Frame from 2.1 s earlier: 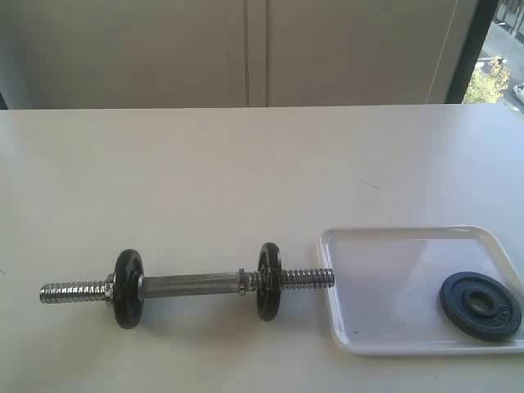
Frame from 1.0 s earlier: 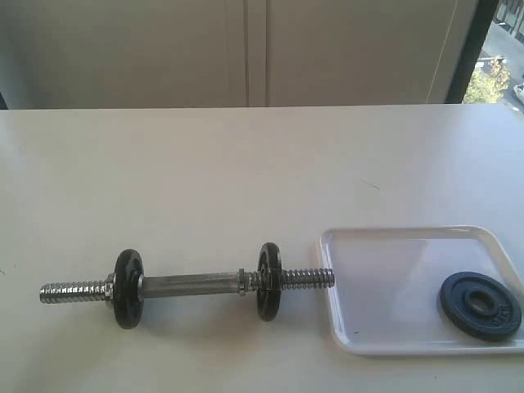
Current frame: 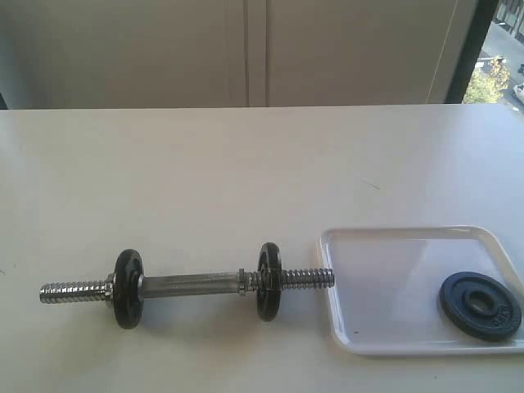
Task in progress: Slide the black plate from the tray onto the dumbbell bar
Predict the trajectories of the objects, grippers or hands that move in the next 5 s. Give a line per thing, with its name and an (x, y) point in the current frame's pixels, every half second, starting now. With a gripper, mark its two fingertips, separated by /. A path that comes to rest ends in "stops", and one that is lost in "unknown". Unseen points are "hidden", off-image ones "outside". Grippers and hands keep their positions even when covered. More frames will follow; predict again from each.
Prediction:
robot's left gripper: outside outside outside outside (116, 248)/(117, 251) (226, 268)/(227, 274) (227, 256)/(232, 308) (231, 268)/(235, 319) (219, 261)/(226, 310) stops

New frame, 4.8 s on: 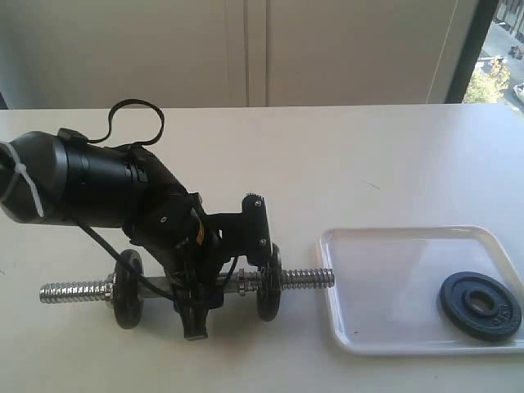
robot's left gripper: (217, 258)/(224, 306) (219, 269)/(224, 301) (221, 269)/(226, 296) (217, 270)/(222, 296) (217, 264)/(223, 290) stops
robot's right gripper: outside outside outside outside outside (477, 247)/(477, 247) (433, 306)/(483, 288) (431, 282)/(509, 262) (434, 284)/(513, 276) (450, 299)/(519, 292) (448, 305)/(517, 300)

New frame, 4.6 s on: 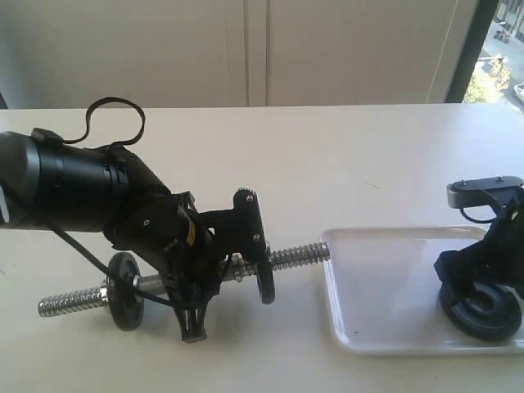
black weight plate: (481, 306) (482, 306) (484, 307) (486, 307) (493, 309) (420, 261) (359, 238) (351, 237) (345, 224) (335, 229) (329, 225)
robot's right gripper: (449, 304)/(518, 296) (447, 308)/(517, 302) (448, 318)/(522, 312) (449, 322)/(522, 318) (452, 321)/outside (383, 252)/(448, 261) (333, 221)/(366, 253) (329, 217)/(355, 253) (323, 203)/(347, 243) (314, 206)/(338, 248) (305, 203)/(329, 244)

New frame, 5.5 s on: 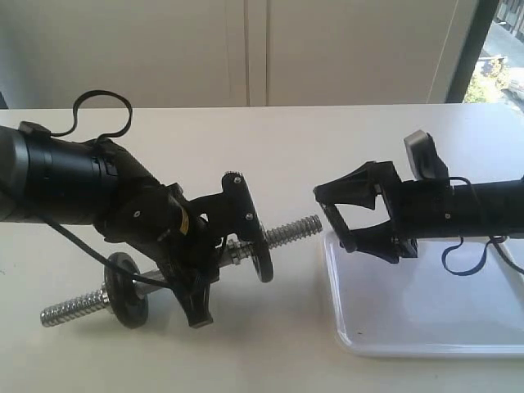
black weight plate: (335, 219) (327, 219) (319, 218) (314, 214) (314, 203) (314, 196) (315, 197) (315, 199) (315, 202) (303, 208) (287, 223)
robot's left gripper: (215, 253)/(224, 277) (215, 253)/(224, 277) (214, 252)/(223, 277) (209, 253)/(219, 277) (213, 248)/(225, 271) (215, 245)/(228, 267) (215, 245)/(228, 267) (215, 247)/(228, 268) (217, 245)/(230, 267) (217, 246)/(230, 268) (213, 250)/(226, 272)
robot's right gripper: (314, 195)/(336, 238) (305, 197)/(328, 240) (293, 196)/(318, 238) (286, 194)/(312, 234) (288, 181)/(311, 223) (289, 175)/(313, 215) (289, 176)/(313, 216) (289, 179)/(314, 216) (290, 185)/(316, 219) (278, 188)/(303, 225) (259, 202)/(286, 242)

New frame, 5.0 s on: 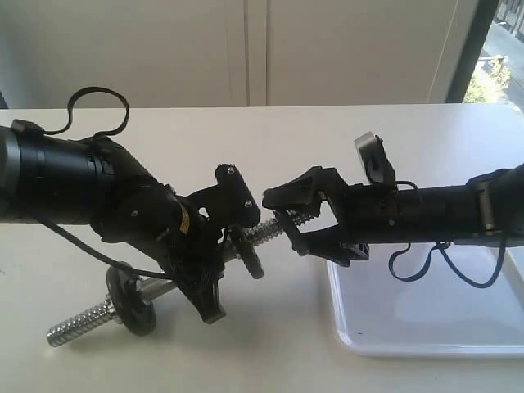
black weight plate: (287, 223) (273, 229) (266, 232) (263, 233) (269, 253) (274, 270) (275, 279) (273, 272) (264, 254) (251, 236) (240, 219)
chrome dumbbell bar with plates: (187, 271) (194, 268) (197, 267) (196, 266) (193, 280) (196, 287) (197, 289) (197, 282) (194, 272) (187, 265) (182, 260)
robot's left gripper: (213, 250)/(226, 272) (223, 242)/(236, 264) (224, 240)/(239, 260) (223, 244)/(237, 264) (225, 260)/(237, 283) (228, 267)/(237, 292) (230, 273)/(236, 300) (229, 268)/(236, 300) (228, 226)/(236, 276) (218, 215)/(224, 261) (193, 196)/(195, 198)
robot's right gripper: (259, 202)/(286, 242) (246, 208)/(275, 245) (232, 225)/(267, 260) (318, 179)/(341, 227) (328, 166)/(347, 219) (328, 166)/(347, 219) (329, 166)/(347, 219) (337, 188)/(340, 196) (339, 186)/(339, 186) stops

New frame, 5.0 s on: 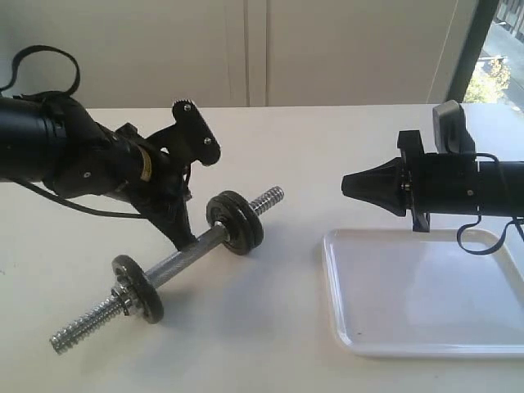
black weight plate: (240, 219) (236, 216) (234, 214) (234, 214) (234, 214) (234, 214) (242, 222) (252, 237) (265, 250) (274, 267) (276, 270)
chrome dumbbell bar with plates: (182, 260) (179, 259) (178, 259) (178, 259) (178, 259) (178, 259) (176, 260) (178, 263) (188, 266) (199, 271) (201, 273)
robot's left gripper: (193, 196)/(195, 198) (210, 215)/(211, 217) (212, 213)/(214, 215) (190, 191)/(192, 193) (198, 216)/(219, 238) (195, 233)/(217, 260) (197, 241)/(213, 261) (193, 244)/(205, 264) (214, 251)/(222, 274) (221, 258)/(223, 283) (223, 259)/(225, 285)

